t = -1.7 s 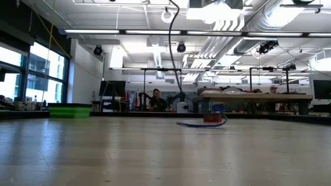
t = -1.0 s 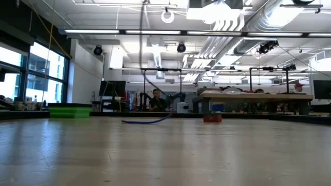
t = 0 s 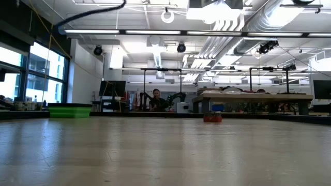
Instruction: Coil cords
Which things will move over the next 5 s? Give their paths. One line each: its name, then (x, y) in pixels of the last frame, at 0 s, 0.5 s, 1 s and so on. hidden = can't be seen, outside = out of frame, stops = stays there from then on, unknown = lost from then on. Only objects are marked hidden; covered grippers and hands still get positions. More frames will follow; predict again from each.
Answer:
blue cord: (88, 14) (122, 24) (156, 34) (124, 96) (142, 93) (144, 91) (145, 88) (159, 77) (169, 75) stops

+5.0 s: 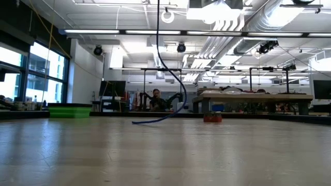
blue cord: (169, 74) (160, 71) (149, 80) (147, 81) (147, 79) (148, 78) (148, 78) (149, 78) (158, 78) (167, 79) (161, 78)

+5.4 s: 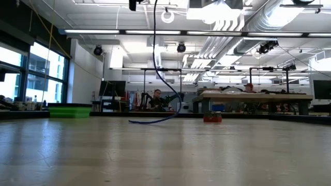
blue cord: (160, 77) (159, 75) (156, 75) (152, 73) (148, 71) (144, 69) (138, 67) (131, 63) (124, 59) (143, 56) (150, 53)

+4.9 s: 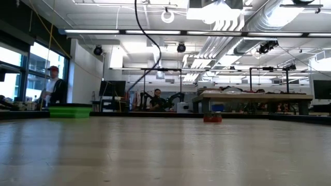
blue cord: (149, 53) (154, 52) (146, 53) (133, 36) (146, 39) (141, 52) (144, 52) (142, 51) (149, 51) (148, 51) (144, 51)

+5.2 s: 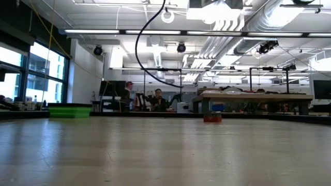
blue cord: (145, 51) (144, 50) (128, 44) (125, 37) (105, 32) (98, 24) (102, 6) (94, 13) (105, 7) (115, 6) (132, 6)

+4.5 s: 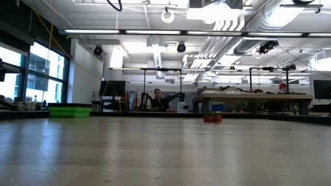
blue cord: (116, 6) (133, 6) (144, 4) hidden hidden hidden (198, 17) (170, 26) (179, 26) (168, 27) (175, 26)

